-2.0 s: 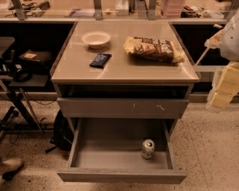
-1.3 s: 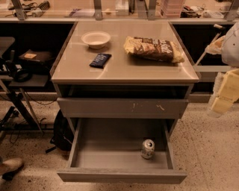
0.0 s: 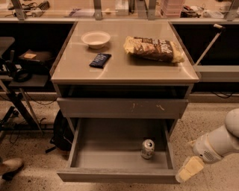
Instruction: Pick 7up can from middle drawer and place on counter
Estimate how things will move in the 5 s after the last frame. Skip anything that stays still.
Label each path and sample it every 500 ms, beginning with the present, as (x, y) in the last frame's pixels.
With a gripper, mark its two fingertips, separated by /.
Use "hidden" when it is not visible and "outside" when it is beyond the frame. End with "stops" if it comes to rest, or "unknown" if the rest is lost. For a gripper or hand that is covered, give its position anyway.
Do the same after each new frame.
robot gripper: (179, 180)/(188, 144) (179, 181)/(187, 145) (177, 170)/(179, 138) (173, 161)/(172, 131) (168, 163)/(170, 133) (158, 173)/(166, 139) (152, 176)/(156, 140) (145, 175)/(146, 140) (144, 170)/(150, 137) (139, 166)/(157, 136) (135, 162)/(159, 135)

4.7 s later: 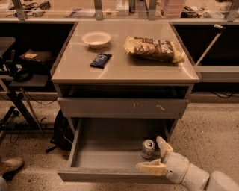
robot gripper: (137, 166)/(158, 138) (134, 160)/(160, 133) (131, 150)/(164, 124) (130, 141)/(168, 117) (127, 153)/(160, 122) (125, 164)/(152, 126) (126, 159)/(152, 123) (129, 154)/(152, 120) (131, 152)/(152, 119) (132, 155)/(150, 122) (131, 163)/(146, 129)

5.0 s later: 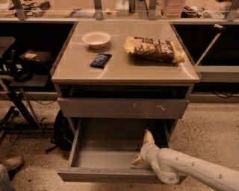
7up can: hidden (148, 149) (149, 149) (149, 148) (150, 148) (150, 147) (152, 147) (150, 146) (159, 139) (177, 129) (186, 122)
robot gripper: (131, 163)/(146, 129) (134, 157)/(150, 126) (136, 153)/(154, 123) (138, 150)/(157, 121) (138, 156)/(154, 125) (139, 151)/(152, 128) (140, 149)/(151, 131) (139, 147)/(149, 131) (148, 140)/(160, 125) (165, 130)/(181, 116) (174, 122)/(191, 108)

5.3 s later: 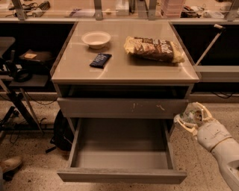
7up can: (189, 118) (212, 72) (206, 26) (181, 7) (152, 26) (153, 23) (164, 28) (151, 43) (138, 56) (127, 62) (123, 63)
robot gripper: (176, 118)/(194, 104) (196, 73)/(221, 53) (188, 30)/(213, 15) (164, 15)/(179, 2) (137, 43)/(133, 8) (141, 40)/(135, 7) (152, 41)/(148, 14) (141, 52)/(137, 28) (129, 63)/(124, 40) (119, 70)/(112, 47) (116, 72)/(108, 50)

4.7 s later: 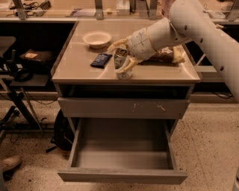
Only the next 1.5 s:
robot gripper: (116, 72)/(108, 50) (116, 72)/(108, 50) (116, 72)/(108, 50) (124, 81)/(108, 37)

